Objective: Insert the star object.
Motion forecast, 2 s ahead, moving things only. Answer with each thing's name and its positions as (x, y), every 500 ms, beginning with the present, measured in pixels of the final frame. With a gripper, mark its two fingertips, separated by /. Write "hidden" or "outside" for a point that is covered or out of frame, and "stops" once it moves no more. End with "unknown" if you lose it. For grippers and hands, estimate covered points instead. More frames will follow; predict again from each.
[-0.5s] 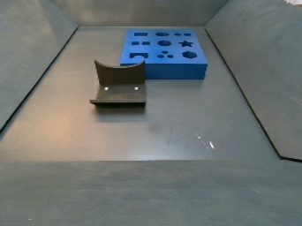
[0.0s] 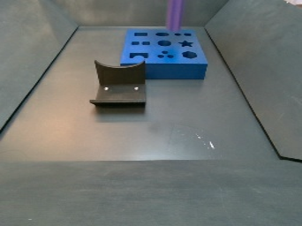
purple star peg: (176, 2) (187, 20) (190, 18) (190, 20) (191, 22)
robot gripper: outside (181, 2)/(199, 1) (184, 1)/(202, 0) (184, 8)/(201, 7) (184, 12)/(201, 11)

